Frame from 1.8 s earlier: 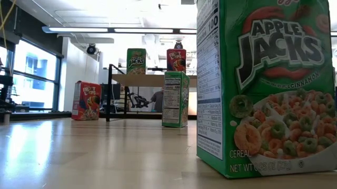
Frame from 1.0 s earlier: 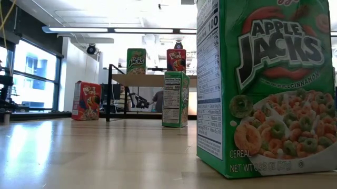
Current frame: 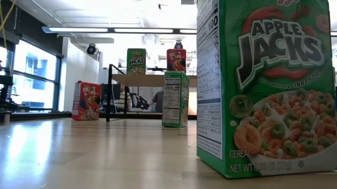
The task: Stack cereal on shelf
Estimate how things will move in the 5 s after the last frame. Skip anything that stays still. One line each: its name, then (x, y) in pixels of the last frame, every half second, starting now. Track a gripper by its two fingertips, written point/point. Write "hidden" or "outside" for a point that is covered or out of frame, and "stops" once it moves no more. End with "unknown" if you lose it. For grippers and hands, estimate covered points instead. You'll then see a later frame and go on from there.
robot's right gripper: outside/(265, 13) (287, 16)/(292, 28) (297, 28)/(303, 38) (288, 40)/(297, 49) (289, 49)/(298, 55) (300, 81)/(311, 83) (305, 91)/(313, 91) (294, 75)/(300, 78) (256, 34)/(260, 41) (228, 16)/(230, 22) (221, 12)/(221, 15)

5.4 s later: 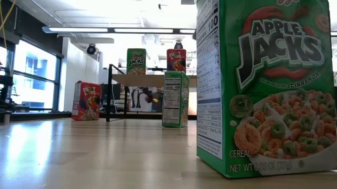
robot's right gripper: (218, 24)/(217, 26) (213, 34)/(212, 35) (219, 40)/(218, 42) (223, 44)/(222, 45) (221, 51)/(219, 52) (219, 52)/(218, 52) (220, 52)/(218, 52) (219, 55)/(217, 56) (218, 56)/(216, 57) (217, 57)/(214, 57) (216, 54)/(213, 54)

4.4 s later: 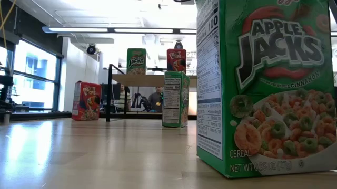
robot's left gripper: outside outside outside outside outside outside outside outside outside outside (165, 14)/(176, 2)
robot's right gripper: (217, 57)/(214, 57) (217, 56)/(214, 56) (216, 51)/(214, 51) (220, 40)/(220, 41) (227, 27)/(229, 30) (238, 11)/(241, 16) (242, 6)/(245, 12) stops

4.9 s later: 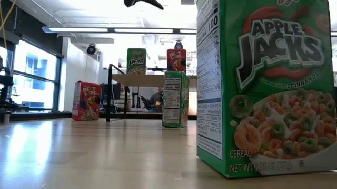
green Apple Jacks cereal box: (175, 99) (175, 99) (175, 99) (175, 99) (175, 99) (176, 99) (176, 99) (176, 99) (175, 99) (168, 91) (153, 60)
robot's left gripper: (163, 9)/outside (165, 33)/(179, 24) (169, 50)/(184, 43) (168, 61)/(184, 55) (167, 68)/(183, 62) (168, 69)/(184, 63) (170, 80)/(187, 75) (168, 84)/(185, 80) (168, 85)/(180, 82) (165, 80)/(173, 78) (150, 50)/(155, 46)

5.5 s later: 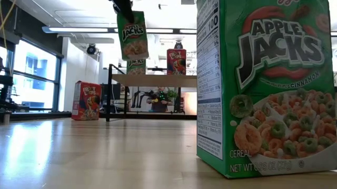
green Apple Jacks cereal box: (133, 36) (127, 40) (129, 46) (131, 53) (132, 56) (132, 57) (133, 58) stops
robot's left gripper: (132, 27)/(132, 23) (127, 30)/(126, 30) (132, 35)/(130, 35) (133, 44)/(131, 44) (135, 48)/(133, 47) (134, 49)/(132, 49) (134, 49)/(132, 49) (135, 47)/(133, 46) (133, 38)/(133, 38) (107, 32)/(112, 32) (87, 39)/(96, 40)

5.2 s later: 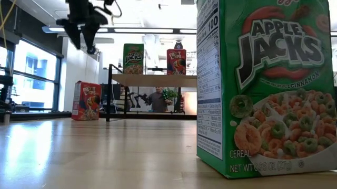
red Froot Loops cereal box: (86, 101) (86, 101) (86, 101) (86, 101) (86, 100) (84, 93) (79, 75) (101, 45) (123, 15) (140, 3) (154, 3)
robot's left gripper: (79, 48)/(89, 49) (78, 70)/(89, 68) (80, 80)/(90, 79) (79, 87)/(89, 86) (80, 87)/(87, 86) (72, 81)/(78, 79) (68, 62)/(73, 58) (87, 43)/(88, 35) (112, 8)/outside (123, 5)/outside (138, 1)/outside

